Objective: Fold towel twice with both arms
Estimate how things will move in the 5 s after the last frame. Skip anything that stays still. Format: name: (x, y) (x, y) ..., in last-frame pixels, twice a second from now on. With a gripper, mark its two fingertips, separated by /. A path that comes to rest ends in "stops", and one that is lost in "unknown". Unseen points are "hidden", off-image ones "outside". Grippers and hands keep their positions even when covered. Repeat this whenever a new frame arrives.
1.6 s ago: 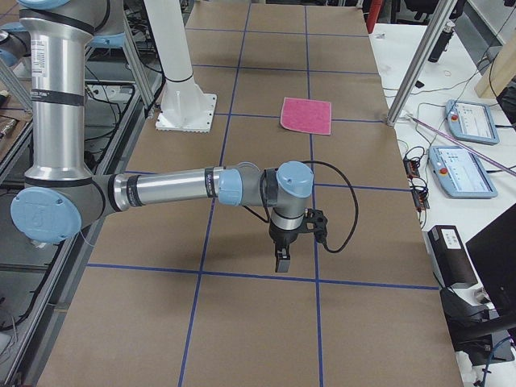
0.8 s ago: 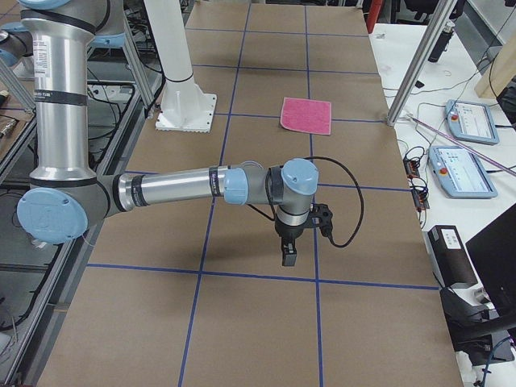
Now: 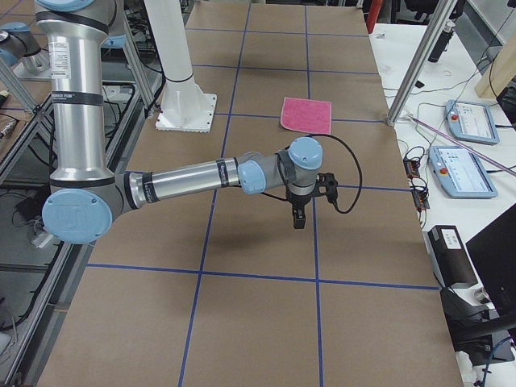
robot's left gripper: outside/(284, 2) (297, 16)/(294, 20) (298, 33)/(297, 38) (297, 48)/(298, 54) (297, 61)/(299, 66) (294, 68)/(297, 73) (294, 68)/(296, 74) (294, 68)/(296, 74) (293, 69)/(296, 74) (293, 70)/(295, 75) (291, 74)/(294, 80)
robot's right gripper: (294, 200)/(296, 224) (299, 166)/(298, 187) (299, 135)/(294, 153) (294, 117)/(286, 133) (292, 110)/(281, 124) (291, 111)/(279, 120) (286, 118)/(277, 124) (284, 122)/(278, 126) (283, 123)/(279, 126) (281, 123)/(281, 123) (284, 120)/(284, 120)

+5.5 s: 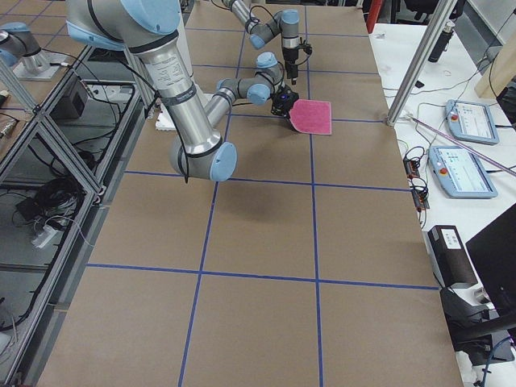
robot's left gripper: (289, 79)/(293, 85) (287, 86)/(293, 91) (285, 90)/(290, 94) (281, 93)/(287, 98) (278, 96)/(282, 101) (278, 98)/(280, 104) (279, 99)/(281, 104) (282, 98)/(284, 104) stops
robot's right gripper: (288, 118)/(288, 118) (292, 115)/(292, 115) (295, 113)/(295, 113) (297, 110)/(297, 110) (299, 107)/(299, 107) (299, 106)/(299, 106) stops

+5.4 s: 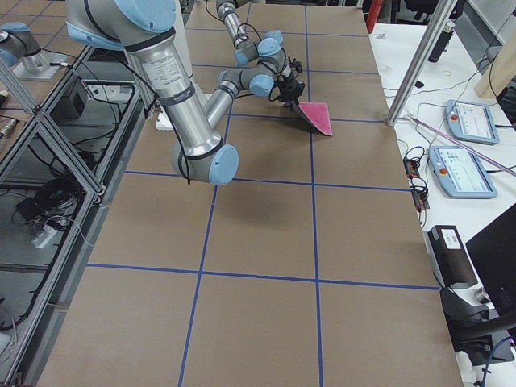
pink and grey towel: (310, 115) (310, 115) (310, 115) (310, 115) (310, 115) (310, 115) (310, 115) (309, 116) (306, 116) (300, 115) (296, 115)
robot's left gripper: (286, 100)/(288, 105) (286, 97)/(287, 102) (285, 97)/(285, 102) (284, 100)/(284, 102) (284, 100)/(284, 102) (284, 100)/(284, 102) (284, 101)/(284, 102) (284, 101)/(284, 101) (280, 96)/(280, 96) (278, 95)/(278, 95) (282, 92)/(282, 92)
robot's right gripper: (297, 104)/(297, 104) (297, 105)/(297, 105) (297, 105)/(297, 105) (297, 105)/(297, 105) (297, 105)/(297, 105) (297, 105)/(297, 105) (297, 105)/(297, 105) (297, 105)/(297, 105) (294, 111)/(294, 111) (278, 109)/(278, 109) (280, 110)/(280, 110)

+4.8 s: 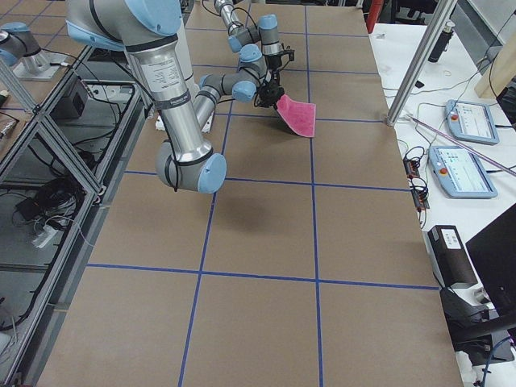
pink and grey towel: (295, 114) (298, 116) (300, 117) (301, 118) (302, 118) stops
robot's left gripper: (279, 94)/(279, 94) (289, 91)/(289, 91) (301, 94)/(301, 94) (307, 96)/(307, 97) (308, 97)/(308, 97) (310, 98)/(310, 98) (312, 97)/(312, 98) (319, 92)/(321, 96) (316, 90)/(319, 96) (310, 91)/(316, 93) (300, 94)/(309, 95)
robot's right gripper: (276, 108)/(276, 108) (286, 113)/(286, 113) (296, 115)/(296, 115) (300, 119)/(300, 119) (302, 121)/(302, 121) (306, 120)/(306, 120) (308, 122)/(308, 122) (316, 119)/(309, 126) (316, 120)/(305, 133) (313, 134)/(306, 149) (312, 141)/(310, 156)

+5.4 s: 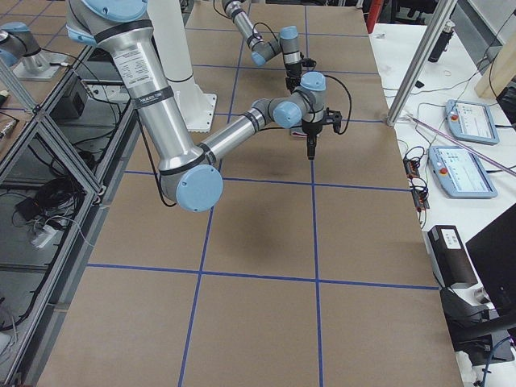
pink and grey towel: (306, 119) (306, 119) (306, 119) (306, 119) (306, 119) (301, 112) (295, 103) (295, 105) stops
robot's left gripper: (294, 98)/(302, 100) (294, 100)/(299, 101) (295, 101)/(298, 102) (295, 101)/(297, 102) (296, 101)/(296, 101) (291, 92)/(291, 92) (282, 80)/(282, 80) (282, 81)/(282, 81) (283, 94)/(283, 94) (287, 104)/(287, 104) (297, 99)/(297, 99)

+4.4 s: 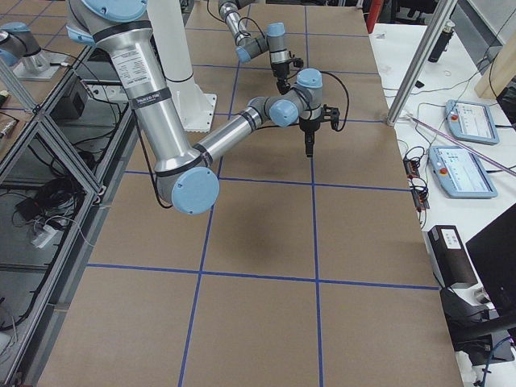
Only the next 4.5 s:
robot's left gripper: (286, 103)/(286, 103) (295, 101)/(295, 101) (301, 97)/(301, 97) (304, 100)/(304, 100) (307, 106)/(307, 106) (308, 109)/(310, 111) (303, 102)/(310, 108) (292, 79)/(294, 89) (289, 53)/(287, 63) (292, 25)/(287, 35)
robot's right gripper: (310, 140)/(309, 156) (310, 140)/(309, 156) (310, 140)/(309, 156) (310, 140)/(309, 156) (310, 140)/(309, 157) (310, 141)/(309, 157) (309, 142)/(309, 158) (309, 150)/(310, 166) (311, 179)/(315, 197) (303, 217)/(312, 240)

